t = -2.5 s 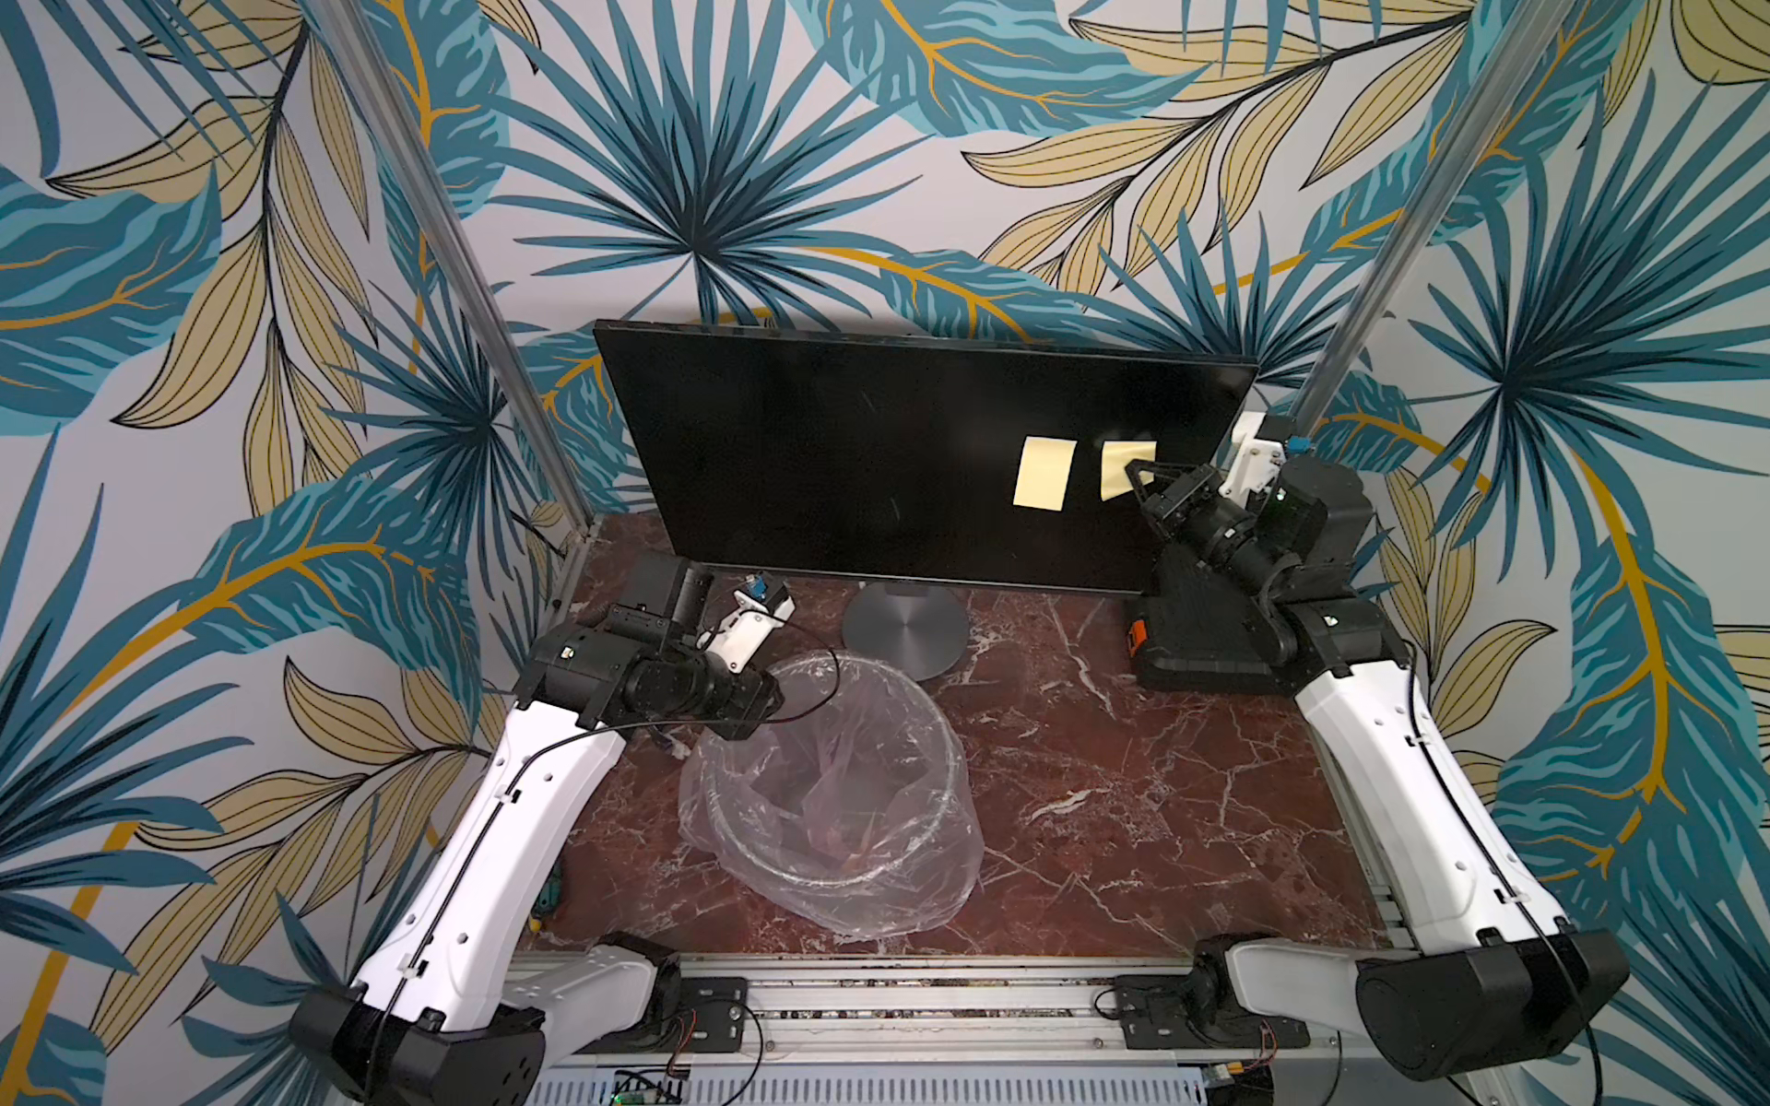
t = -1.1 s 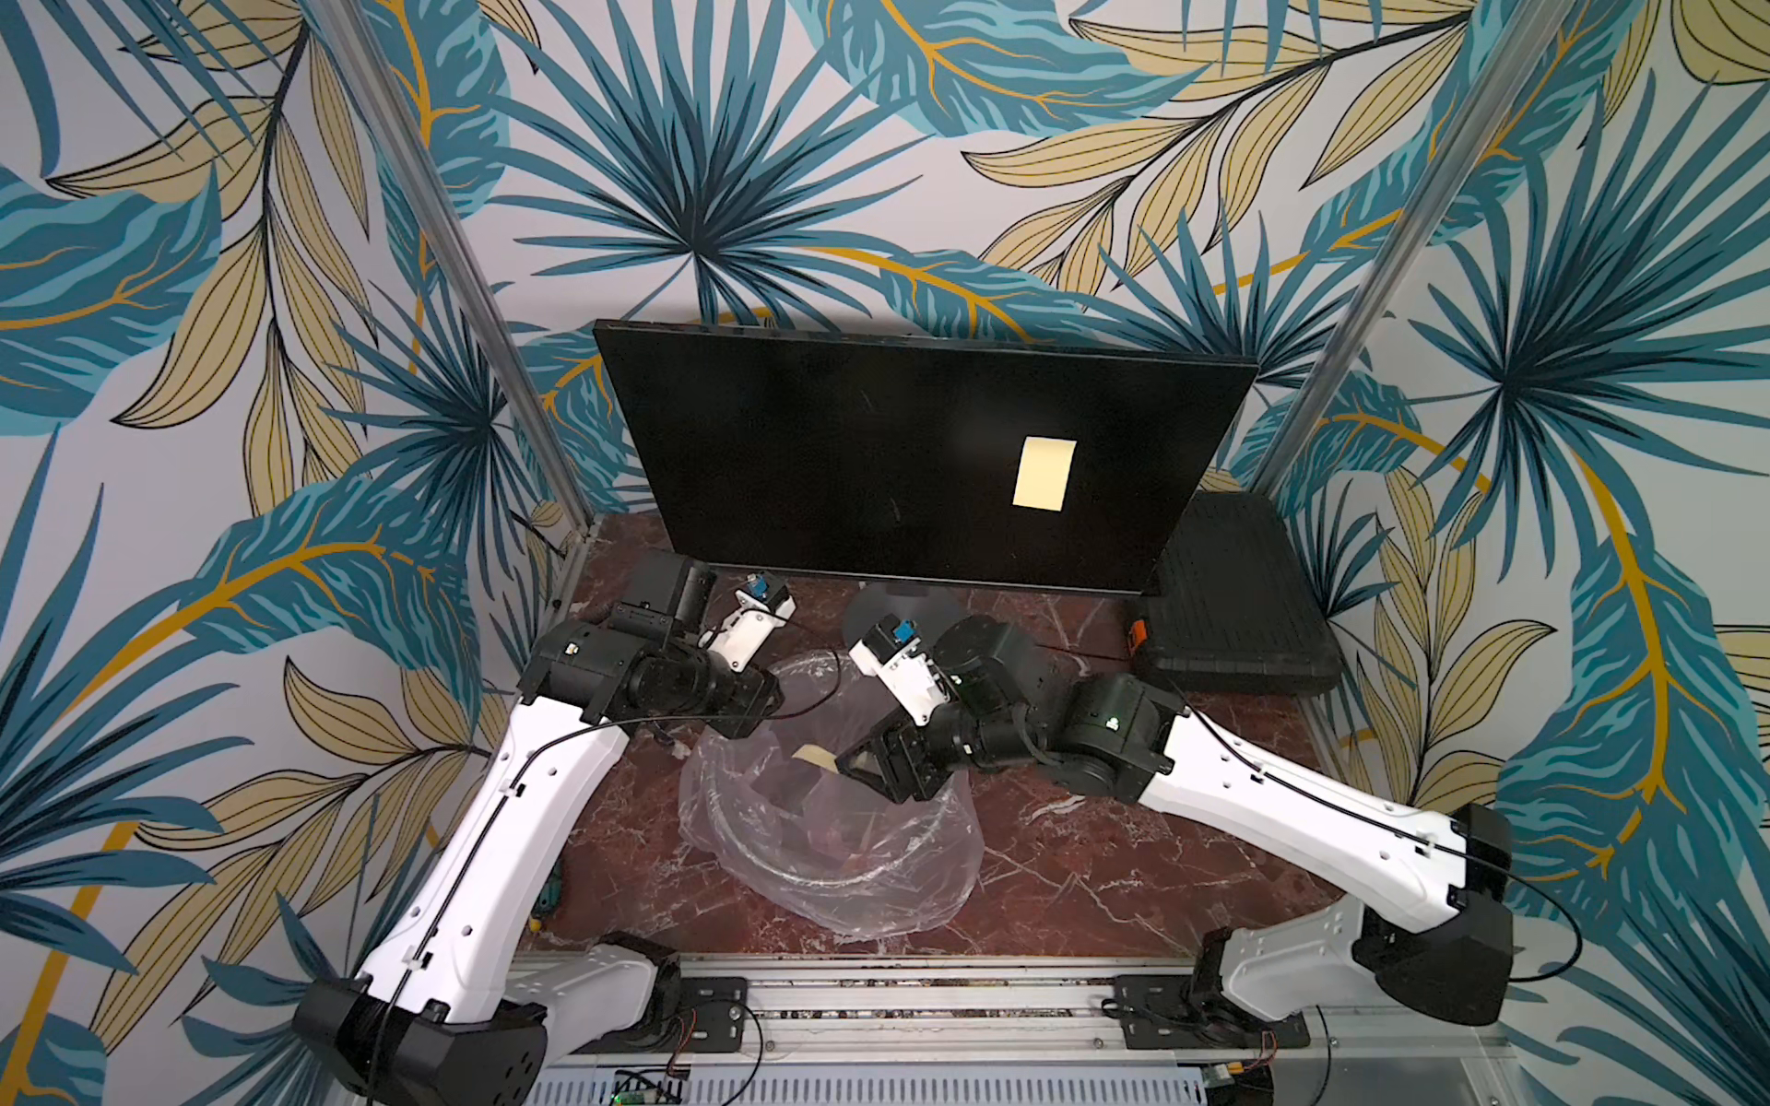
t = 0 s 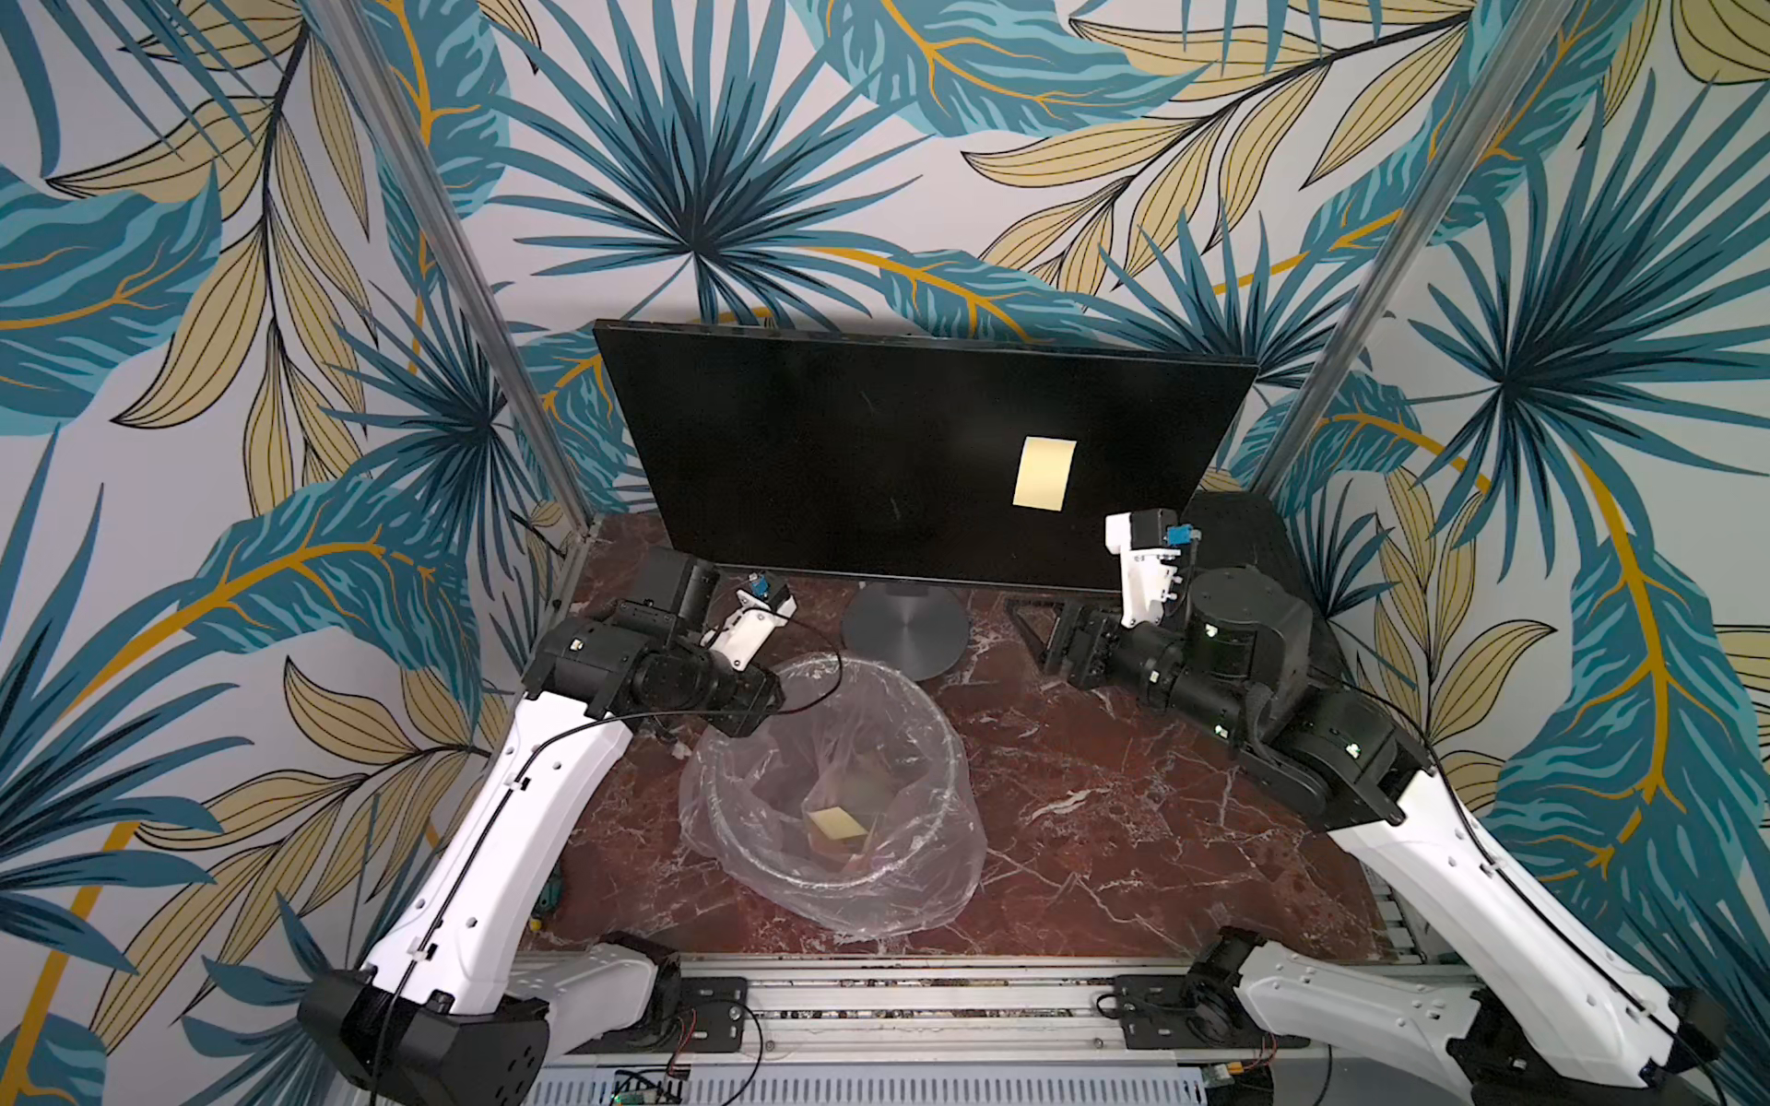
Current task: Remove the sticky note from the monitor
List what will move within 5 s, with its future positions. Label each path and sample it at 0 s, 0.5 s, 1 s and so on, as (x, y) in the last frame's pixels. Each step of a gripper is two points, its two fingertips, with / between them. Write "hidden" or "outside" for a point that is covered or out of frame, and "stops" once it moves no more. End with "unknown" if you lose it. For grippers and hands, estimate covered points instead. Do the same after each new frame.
yellow sticky note: (1043, 473) (1043, 473) (1043, 473) (1043, 473) (1043, 471) (1047, 474) (987, 583) (915, 695) (862, 714) (827, 739) (834, 744)
robot's left gripper: (750, 682)/(781, 702) (750, 682)/(781, 702) (750, 682)/(781, 702) (751, 682)/(782, 702) (750, 682)/(782, 702) (750, 682)/(782, 702) (748, 680)/(784, 704) (731, 642)/(792, 686) (672, 618)/(750, 658) (674, 629)/(750, 669) (727, 673)/(783, 716)
robot's right gripper: (1006, 605)/(1051, 603) (1024, 535)/(1057, 559) (1028, 488)/(1058, 516) (1034, 461)/(1061, 485) (1026, 458)/(1049, 477) (1039, 469)/(1040, 470) (1051, 495)/(1052, 495) (896, 725)/(897, 724) (845, 760)/(891, 716) (793, 815)/(846, 751) (799, 820)/(833, 746)

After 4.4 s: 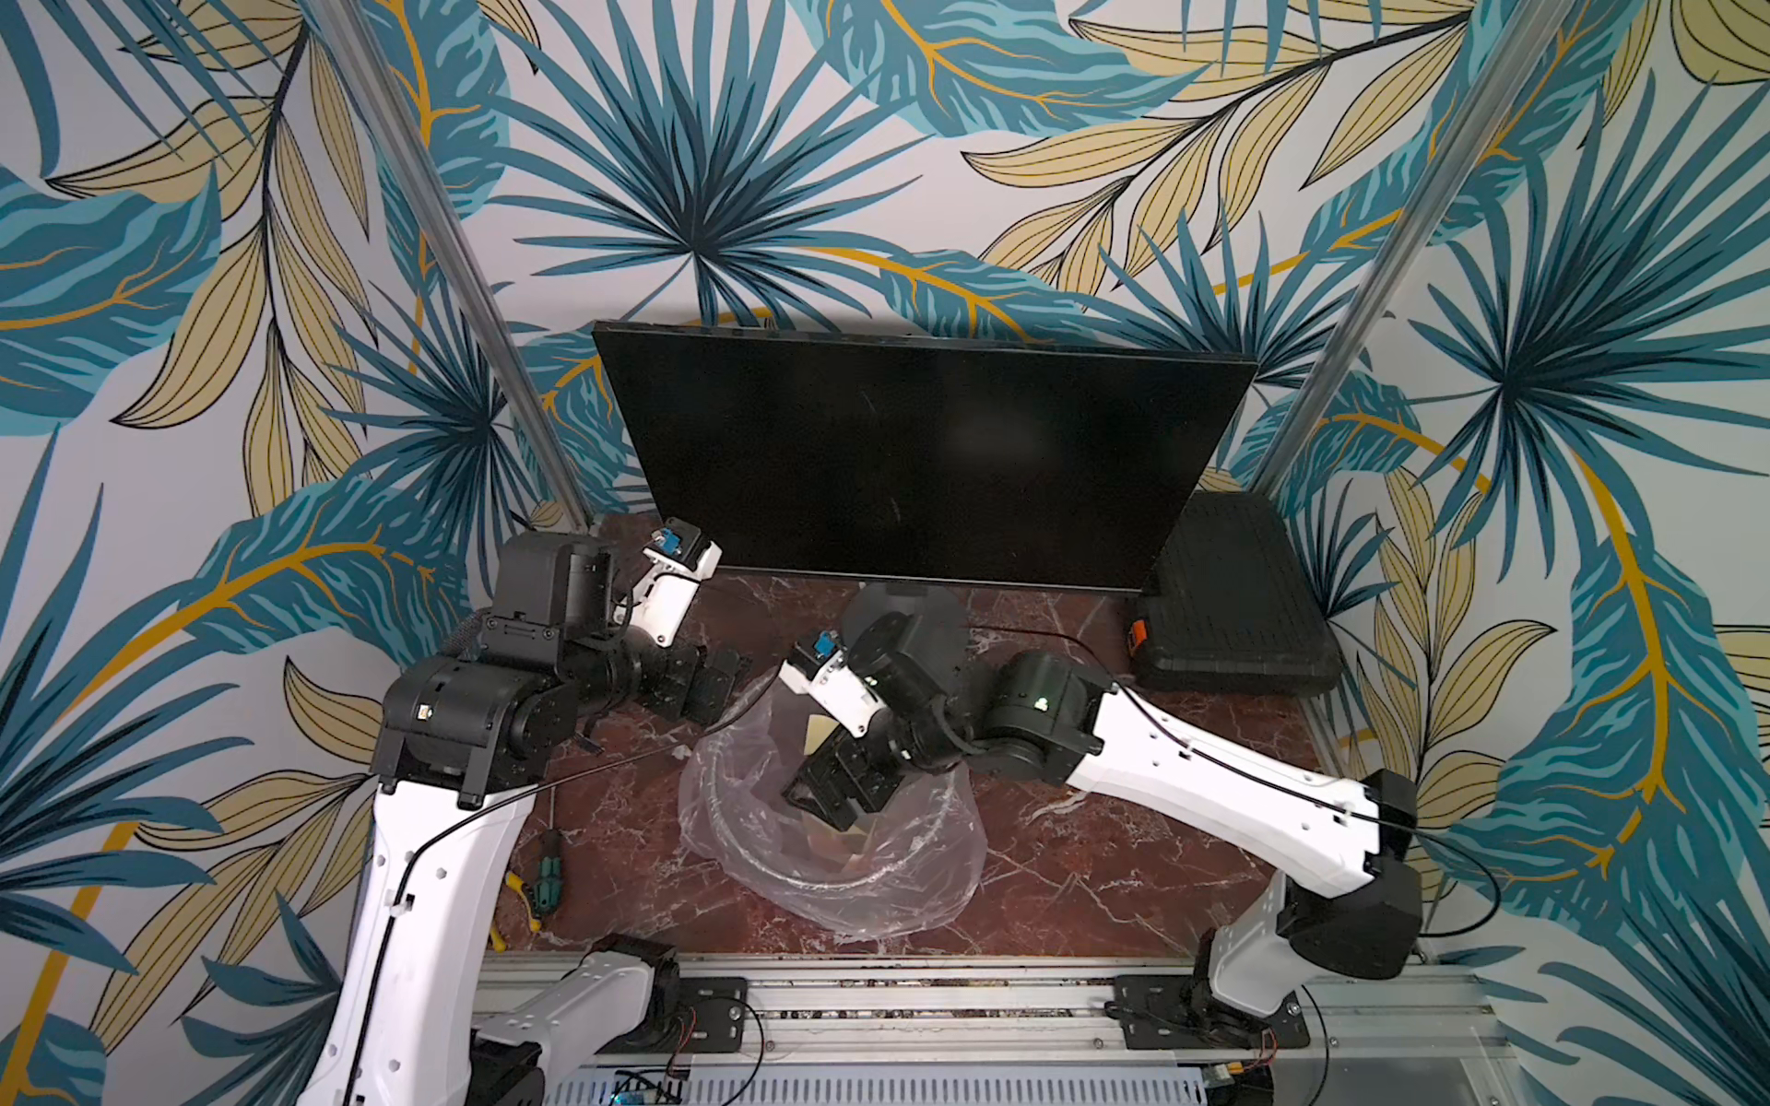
yellow sticky note: (824, 738) (838, 741) (819, 758) (829, 754) (846, 729) (835, 738) hidden (852, 816) stops
robot's left gripper: (670, 622)/(748, 662) (716, 668)/(776, 711) (761, 665)/(812, 706) (779, 688)/(825, 731) (752, 715)/(799, 765) (790, 720)/(819, 759) (816, 734)/(817, 735) (752, 677)/(802, 732) (607, 631)/(692, 648) (602, 688)/(678, 690) (648, 669)/(716, 680)
robot's right gripper: (788, 795)/(840, 736) (807, 813)/(842, 737) (791, 828)/(822, 755) (792, 814)/(827, 744) (802, 776)/(847, 713) (796, 786)/(831, 730) (798, 782)/(829, 727) (861, 727)/(904, 669) (1091, 677)/(1169, 687) (1124, 708)/(1207, 726) (1117, 687)/(1203, 697)

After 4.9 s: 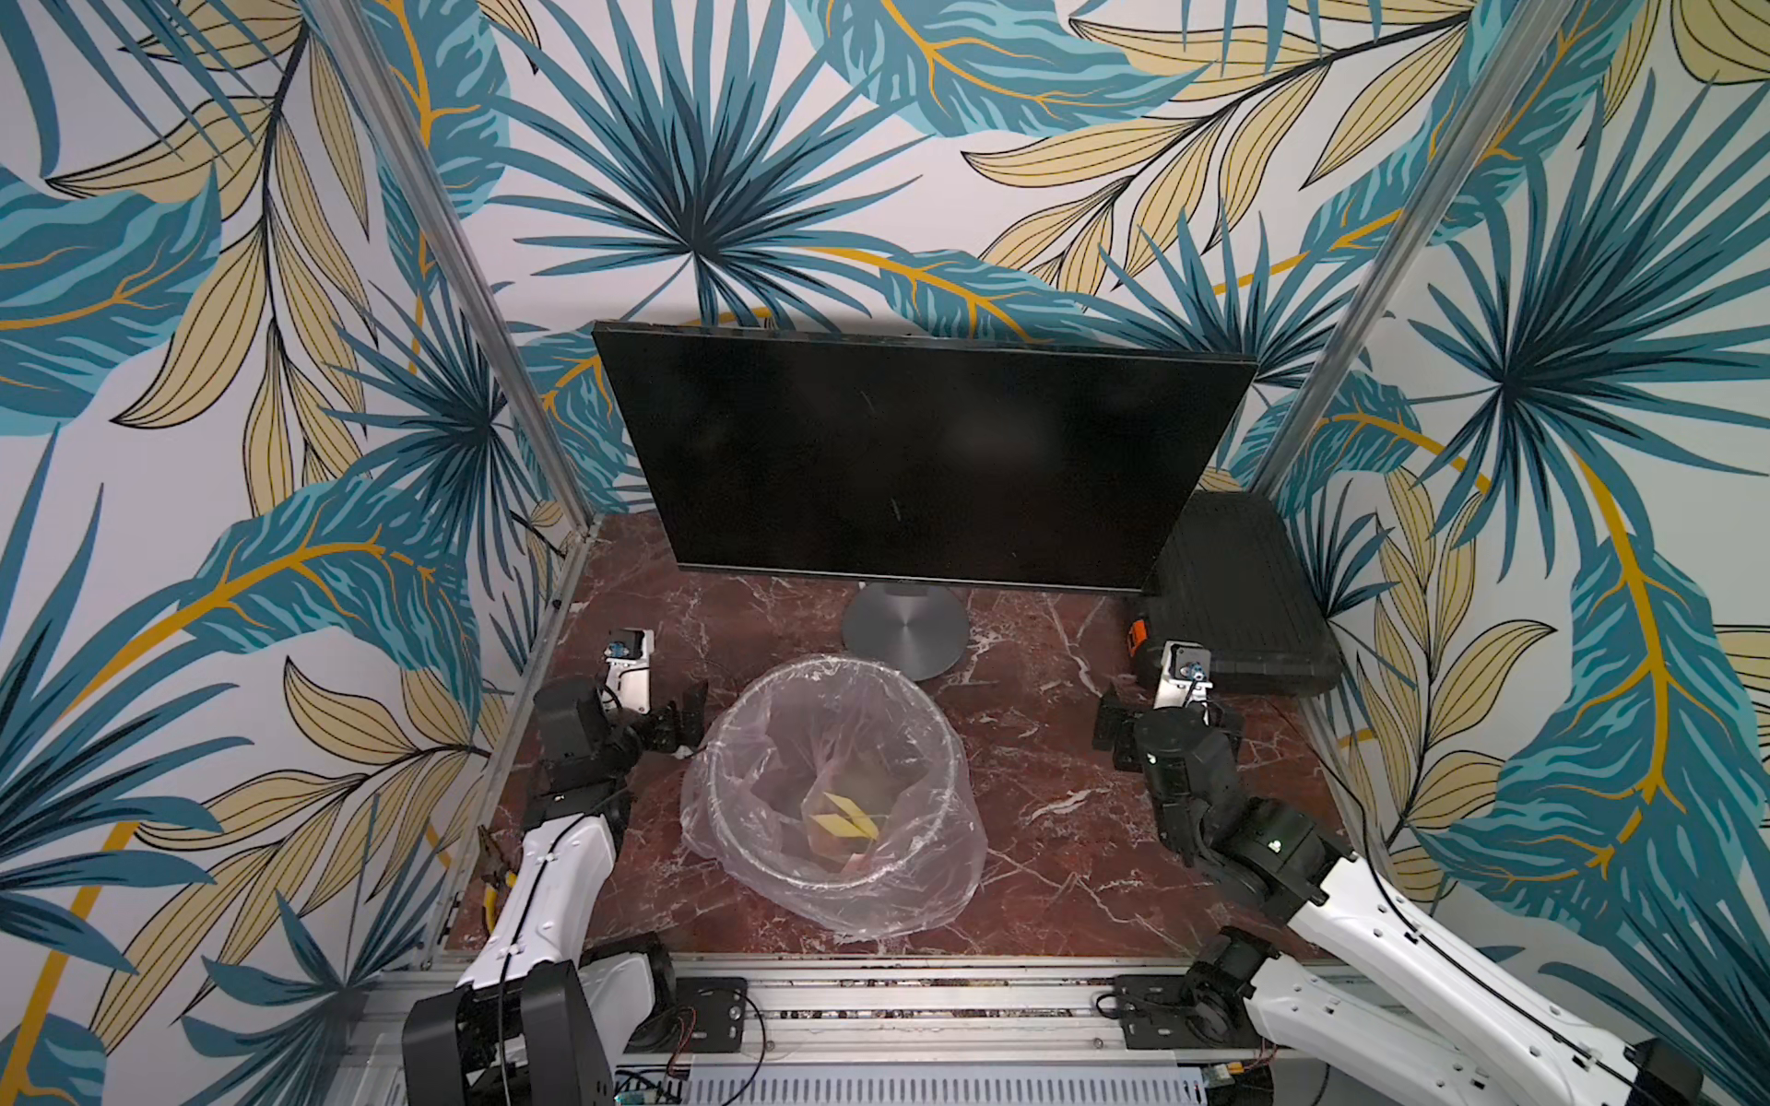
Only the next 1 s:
robot's left gripper: (634, 675)/(704, 683) (676, 661)/(741, 672) (690, 653)/(755, 665)

